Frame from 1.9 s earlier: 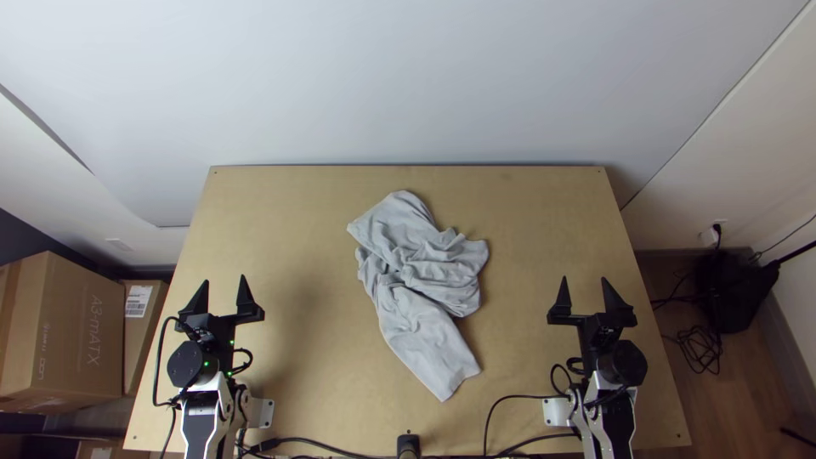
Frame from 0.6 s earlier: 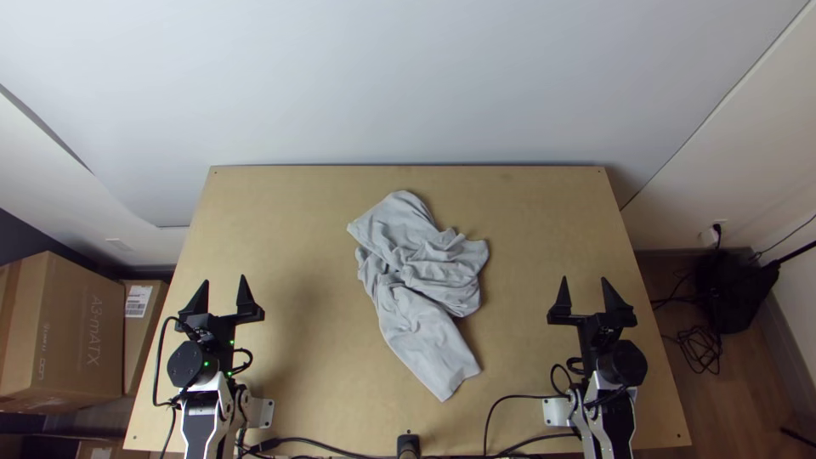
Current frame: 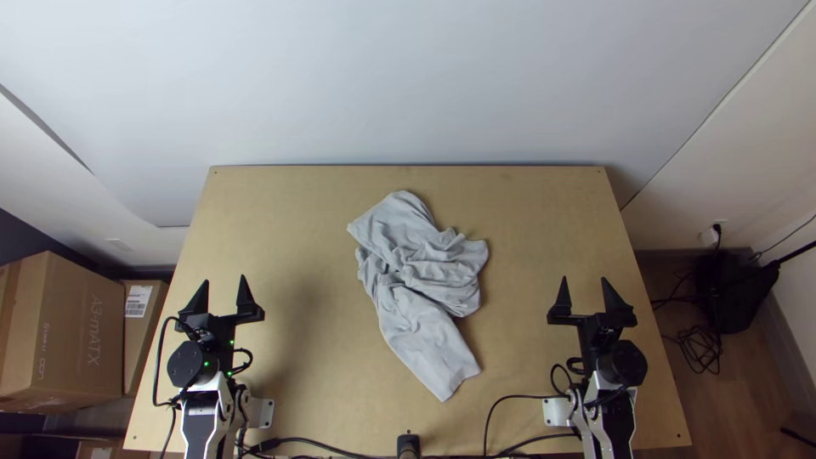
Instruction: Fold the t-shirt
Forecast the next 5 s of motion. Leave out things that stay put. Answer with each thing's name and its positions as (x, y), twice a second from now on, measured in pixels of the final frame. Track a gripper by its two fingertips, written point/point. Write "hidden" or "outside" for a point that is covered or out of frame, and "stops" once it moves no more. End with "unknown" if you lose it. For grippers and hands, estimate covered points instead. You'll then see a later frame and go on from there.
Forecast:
robot's left gripper: (210, 279)/(251, 275) (211, 279)/(251, 275) (212, 278)/(253, 276) (212, 279)/(255, 280) (190, 263)/(237, 265) (177, 270)/(226, 272) (172, 294)/(222, 295) stops
robot's right gripper: (563, 275)/(605, 277) (563, 275)/(604, 277) (563, 275)/(604, 277) (559, 263)/(601, 261) (507, 256)/(545, 239) (424, 300)/(454, 272) (387, 317)/(419, 296) (389, 327)/(419, 308) (391, 332)/(421, 314) (389, 334)/(418, 316) (391, 306)/(422, 291)

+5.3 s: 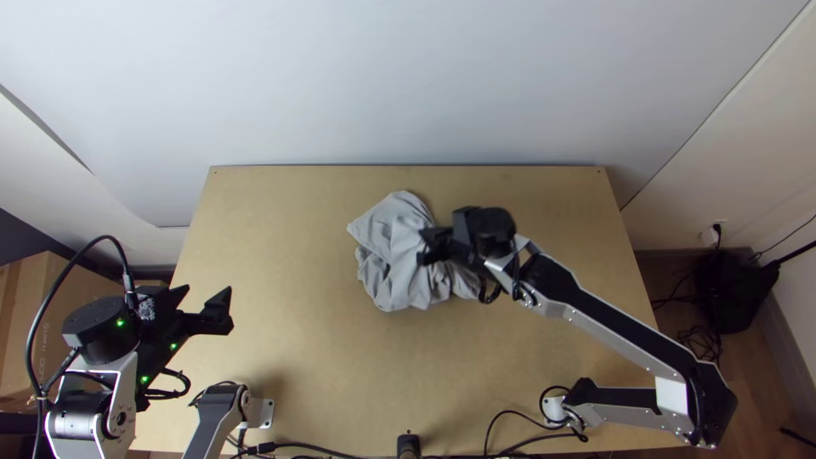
light gray t-shirt: (411, 255) (440, 232) (452, 231) (455, 232) (456, 232) (456, 232) (461, 233) (442, 207) (417, 175) (421, 202) (431, 298)
robot's left gripper: (190, 286)/(237, 289) (236, 277)/(275, 291) (306, 270)/(335, 296) (344, 267)/(365, 299) (369, 271)/(383, 303) (381, 267)/(395, 298) (389, 256)/(406, 285) (306, 203)/(339, 209) (236, 158)/(273, 156) (106, 112)/(160, 104) outside/(16, 278)
robot's right gripper: (402, 233)/(435, 223) (485, 160)/(519, 166) (527, 174)/(561, 182) (531, 179)/(565, 188) (531, 178)/(564, 188) (529, 180)/(563, 189) (535, 185)/(568, 194) (554, 208)/(588, 220) (571, 116)/(614, 123) (683, 80)/(742, 84) outside

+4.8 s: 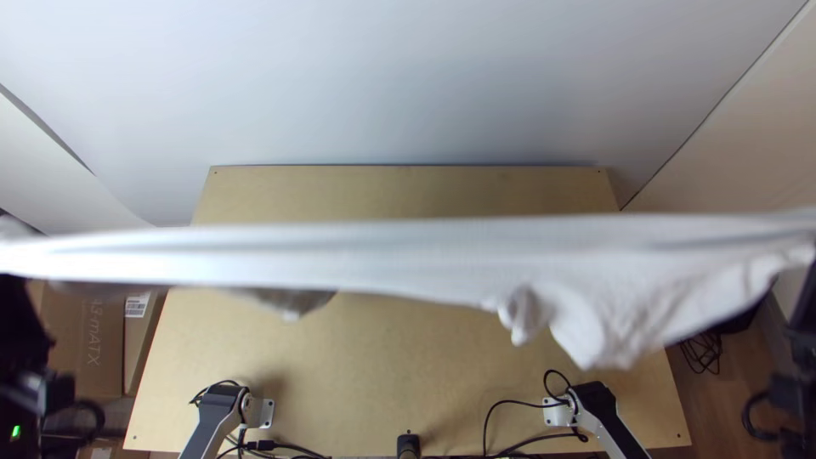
light gray t-shirt: (449, 273) (405, 337) (410, 347) (411, 330) (415, 293) (418, 275) stops
robot's left gripper: outside/(23, 231) (90, 233)/(144, 241) (254, 265)/(288, 264) (283, 230)/(313, 226) (299, 199)/(327, 194) (280, 166)/(308, 155) (265, 200)/(292, 187) (245, 250)/(278, 245) (237, 264)/(272, 262) (234, 270)/(269, 269) (262, 334)/(285, 363)
robot's right gripper: outside (673, 199)/(724, 185) (521, 240)/(552, 242) (503, 209)/(532, 218) (499, 174)/(526, 184) (528, 143)/(556, 158) (584, 234)/(616, 254) (543, 300)/(573, 319) (528, 308)/(556, 327) (520, 309)/(548, 325) (525, 298)/(553, 315)

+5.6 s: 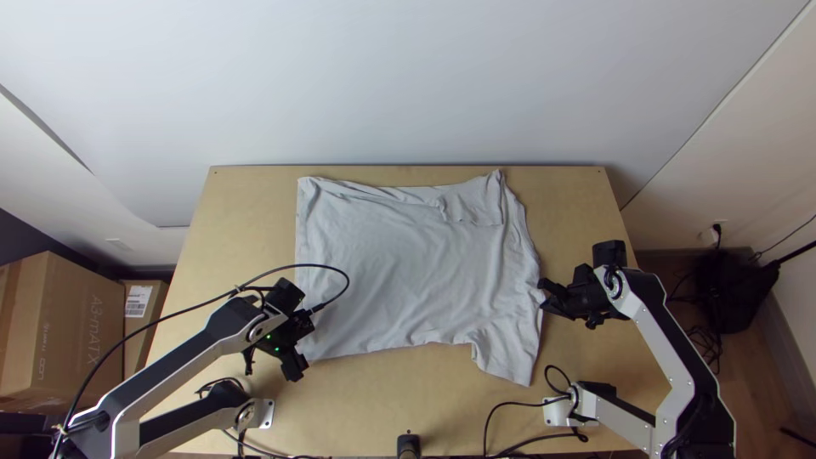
light gray t-shirt: (418, 272) (415, 254) (411, 237) (408, 219) (431, 257) (454, 295) (464, 328) (426, 343) (412, 331) (415, 302) (415, 273)
robot's left gripper: (291, 339)/(306, 371) (296, 337)/(311, 368) (265, 286)/(297, 293) (222, 217)/(262, 214) (178, 125)/(224, 115) (9, 95)/(71, 75) outside (238, 254)/(278, 263) (278, 234)/(310, 237) (287, 198)/(316, 197) (284, 182)/(311, 176)
robot's right gripper: (541, 305)/(541, 305) (542, 306)/(542, 306) (555, 308)/(555, 308) (554, 225)/(554, 225) (571, 111)/(571, 111) (707, 29)/(707, 29) outside (529, 217)/(533, 217) (512, 212)/(512, 212) (514, 180)/(514, 180) (517, 164)/(517, 164)

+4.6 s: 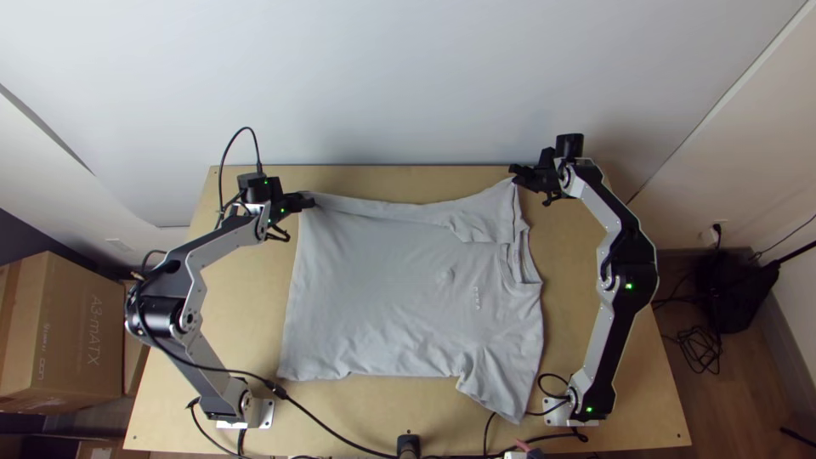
light gray t-shirt: (416, 296) (415, 270) (414, 273) (414, 279) stops
robot's left gripper: (288, 194)/(316, 192) (284, 181)/(311, 174) (283, 190)/(310, 182) (283, 215)/(310, 207) (277, 230)/(303, 221) (268, 234)/(296, 226) (244, 231)/(275, 225) (236, 236)/(269, 230) (237, 241)/(270, 236) (252, 314)/(286, 327) (259, 341)/(289, 361)
robot's right gripper: (515, 178)/(515, 178) (507, 161)/(527, 173) (518, 193)/(518, 193) (517, 213)/(517, 213) (526, 243)/(526, 243) (537, 234)/(564, 251) (524, 322)/(555, 342) (513, 336)/(545, 351) (505, 342)/(537, 353) (508, 334)/(541, 344) (511, 333)/(543, 343)

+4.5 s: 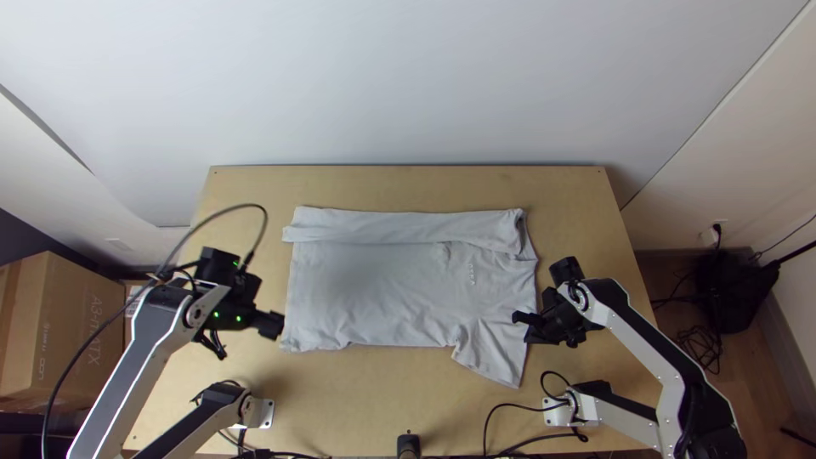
light gray t-shirt: (414, 284) (414, 284) (414, 283) (416, 278) (417, 272) (411, 258) (411, 248) stops
robot's left gripper: (252, 314)/(286, 327) (259, 341)/(289, 361) (271, 338)/(298, 357) (265, 327)/(293, 346) (264, 310)/(293, 328) (282, 273)/(282, 273) (287, 229)/(287, 229) (281, 206)/(311, 215) (274, 211)/(299, 207) (272, 228)/(290, 218) (288, 241)/(306, 232)
robot's right gripper: (508, 334)/(541, 344) (511, 333)/(543, 343) (512, 328)/(545, 339) (535, 317)/(569, 331) (536, 301)/(572, 312) (525, 261)/(559, 269) (514, 230)/(547, 237) (507, 201)/(538, 209) (551, 167)/(578, 187) (583, 171)/(583, 202) (588, 172)/(588, 202)

